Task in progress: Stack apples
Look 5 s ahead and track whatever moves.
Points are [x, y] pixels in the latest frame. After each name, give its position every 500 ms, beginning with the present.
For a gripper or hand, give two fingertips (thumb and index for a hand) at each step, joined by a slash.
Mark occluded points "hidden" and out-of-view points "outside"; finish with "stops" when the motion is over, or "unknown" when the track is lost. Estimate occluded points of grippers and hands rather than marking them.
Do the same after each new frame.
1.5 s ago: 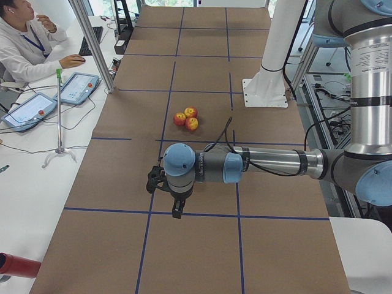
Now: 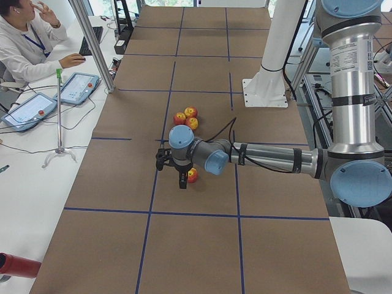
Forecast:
red-yellow apple: [191, 176] [191, 176] [191, 176] [191, 176] [191, 176] [192, 176] [189, 150] [188, 131] [188, 119] [189, 110] [189, 111]
black robot gripper: [183, 188]/[184, 181] [183, 186]/[185, 179] [184, 184]/[186, 177] [184, 183]/[186, 175] [186, 185]/[188, 177] [188, 185]/[189, 177] [186, 157]/[188, 150] [186, 138]/[188, 131] [186, 126]/[188, 119] [187, 116]/[188, 110] [187, 117]/[188, 111]
human hand on the left: [40, 14]/[36, 3] [39, 14]/[36, 4] [39, 15]/[35, 5] [38, 15]/[34, 6] [38, 16]/[35, 7] [38, 15]/[34, 10] stops

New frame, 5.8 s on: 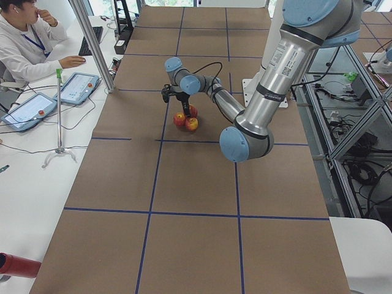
black robot gripper: [187, 117]/[189, 111] [186, 117]/[188, 111] [185, 117]/[187, 110] [177, 135]/[179, 128] [162, 169]/[165, 162] [147, 203]/[150, 197] [148, 221]/[152, 215] [149, 223]/[153, 217] [148, 219]/[151, 214] [147, 215]/[150, 210] [145, 214]/[149, 208]

